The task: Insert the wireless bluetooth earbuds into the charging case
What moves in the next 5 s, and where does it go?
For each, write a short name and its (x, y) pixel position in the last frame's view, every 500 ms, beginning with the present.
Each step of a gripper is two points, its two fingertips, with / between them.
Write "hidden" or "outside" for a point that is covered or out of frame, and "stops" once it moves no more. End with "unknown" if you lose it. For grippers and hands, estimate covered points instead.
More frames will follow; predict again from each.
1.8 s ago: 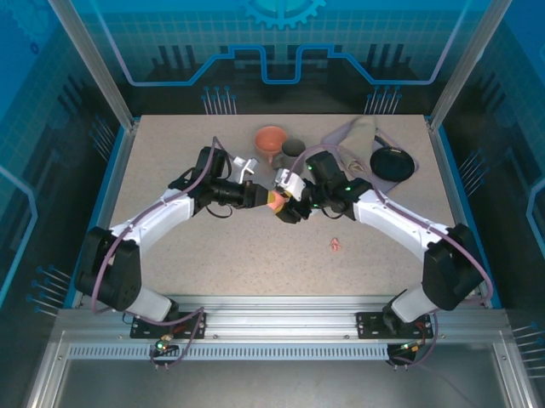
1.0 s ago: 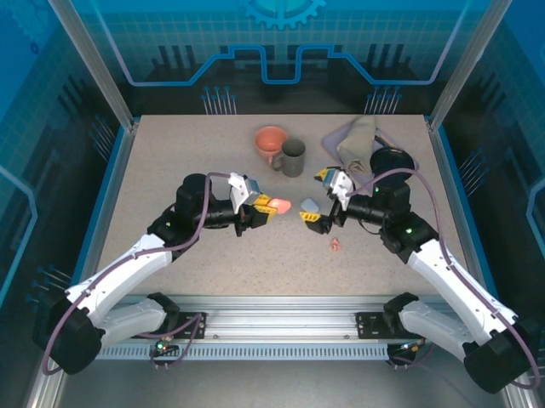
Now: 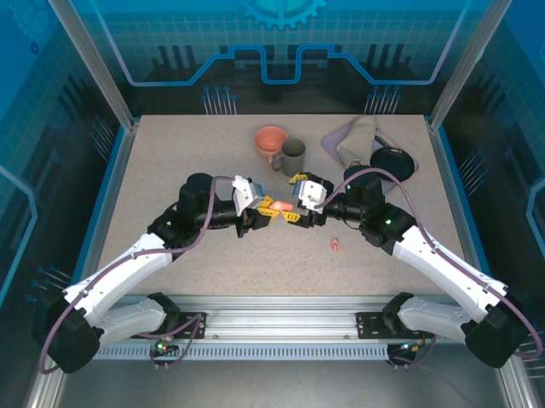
pink charging case: (280, 207) (280, 206) (279, 205) (274, 199) (270, 196) stops
robot's left gripper: (276, 207)/(278, 212) (275, 206)/(277, 211) (275, 207)/(277, 213) (268, 200)/(270, 206) (263, 199)/(265, 205) stops
robot's right gripper: (285, 211)/(291, 184) (287, 207)/(294, 181) (297, 199)/(308, 172) (324, 193)/(348, 174) (326, 235)/(345, 234) (331, 240)/(343, 240) (331, 238)/(340, 239) (330, 240)/(337, 240) (327, 241)/(334, 241) (326, 241)/(331, 241) (323, 221)/(328, 220)

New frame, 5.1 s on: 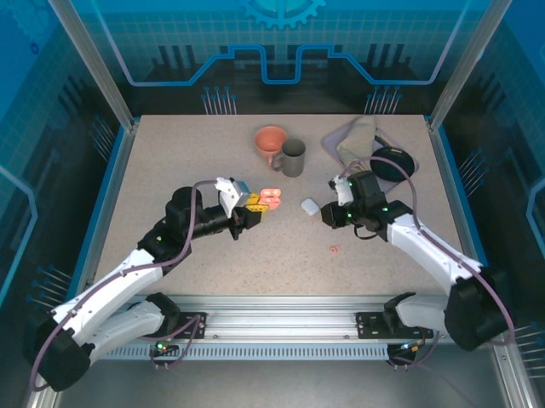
pink charging case: (270, 199) (275, 198) (280, 195) (280, 195) (280, 195) (281, 194) (280, 191) (275, 188) (271, 188) stops
pink earbud: hidden (306, 192) (278, 193) (278, 191) (278, 193) (276, 194) (275, 192) (270, 190) (267, 190) stops
robot's left gripper: (264, 202)/(267, 207) (270, 200)/(273, 204) (276, 197)/(279, 201) (276, 197)/(279, 201) (276, 197)/(279, 201) (276, 197)/(278, 202) (276, 194)/(279, 199) (268, 190)/(271, 195) (265, 191)/(268, 196) stops
robot's right gripper: (323, 214)/(327, 213) (308, 188)/(312, 184) (281, 190)/(284, 185) (280, 186)/(284, 181) (277, 193)/(280, 188) (276, 195)/(284, 186) (300, 179)/(316, 164) (319, 202)/(340, 200) (315, 240)/(336, 239) (314, 245)/(335, 243) (317, 253)/(337, 251)

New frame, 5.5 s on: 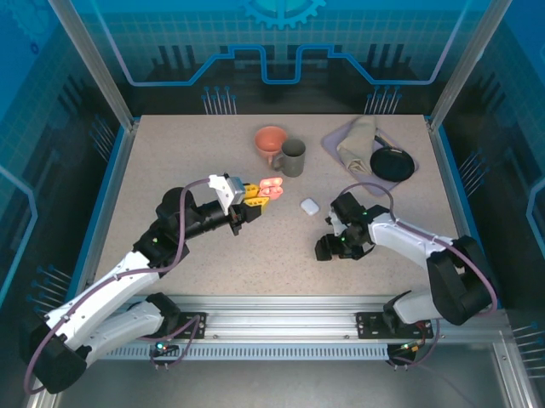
pink charging case: (271, 189) (270, 189) (268, 189) (268, 189) (268, 189) (269, 189) (273, 188) (281, 188) (288, 187) stops
pink earbud: (267, 191) (266, 191) (264, 192) (264, 191) (264, 191) (265, 191) (269, 190) (276, 189) (284, 187) stops
pink earbud: hidden (334, 256) (334, 255) (335, 255) (335, 255) hidden hidden hidden (298, 180) (297, 182) (296, 184)
robot's left gripper: (264, 192)/(267, 198) (264, 193)/(267, 198) (262, 193)/(265, 198) (262, 193)/(265, 198) (262, 193)/(265, 198) (262, 193)/(265, 198) (265, 191)/(268, 196) (273, 188)/(276, 192) (284, 190)/(287, 194) stops
robot's right gripper: (321, 258)/(339, 257) (328, 252)/(343, 249) (325, 252)/(338, 249) (327, 255)/(338, 252) (329, 254)/(337, 252) (329, 250)/(336, 248) (325, 221)/(332, 219) (322, 185)/(328, 181) (304, 177)/(309, 172) (298, 180)/(303, 174) (298, 185)/(304, 180)

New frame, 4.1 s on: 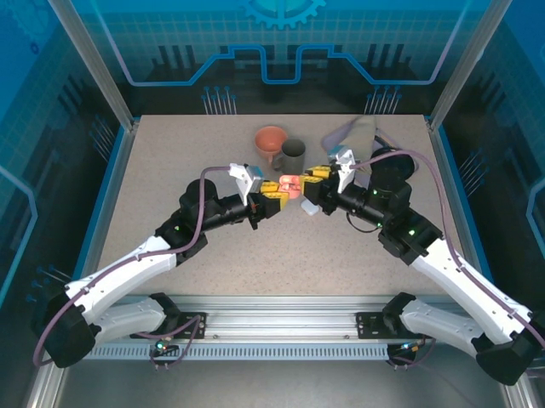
robot's right gripper: (301, 178)/(307, 173) (298, 181)/(304, 176) (298, 186)/(304, 181) (294, 188)/(301, 184) (293, 186)/(300, 182) (295, 182)/(302, 178) (294, 181)/(301, 178) (295, 182)/(303, 178) (313, 174)/(333, 164) (295, 183)/(305, 172) (293, 184)/(297, 171)

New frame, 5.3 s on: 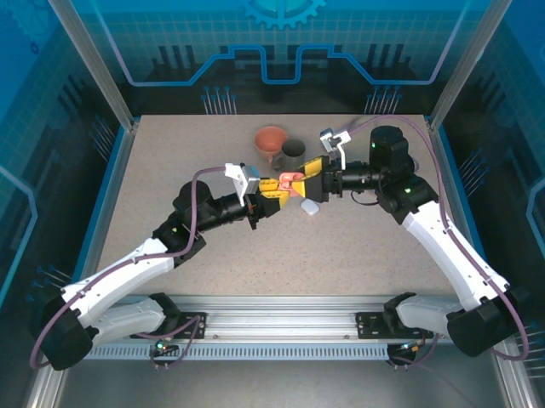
pink charging case: (290, 184) (290, 187) (289, 192) (288, 196) (289, 197) (290, 198) (288, 205) (283, 222) (278, 240) stops
robot's left gripper: (284, 187)/(287, 192) (284, 187)/(287, 192) (280, 191)/(283, 197) (282, 194)/(284, 200) (283, 196)/(285, 202) (284, 196)/(285, 203) (267, 185)/(277, 210) (247, 179)/(264, 212) (248, 180)/(266, 216) (249, 211)/(267, 237) (240, 219)/(262, 240)
robot's right gripper: (294, 185)/(297, 174) (301, 191)/(305, 175) (309, 207)/(314, 181) (297, 214)/(297, 188) (294, 210)/(293, 194) (293, 204)/(292, 195) (293, 208)/(294, 201) (285, 225)/(287, 222) (278, 242)/(281, 241) stops

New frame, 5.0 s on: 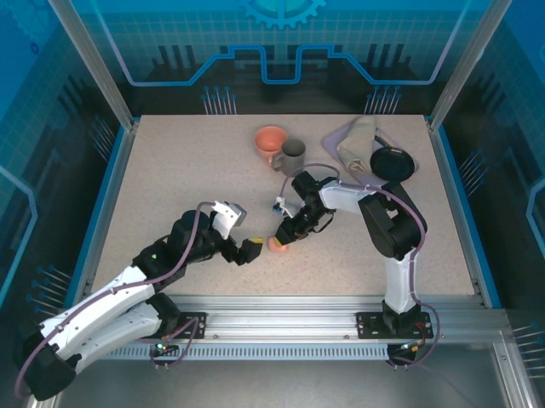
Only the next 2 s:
robot's left gripper: (240, 219)/(262, 240) (231, 214)/(256, 232) (196, 203)/(227, 208) (159, 197)/(191, 191) (162, 205)/(192, 201)
robot's right gripper: (278, 246)/(282, 244) (279, 242)/(290, 238) (312, 206)/(329, 197) (363, 207)/(393, 208) (361, 190)/(390, 191)

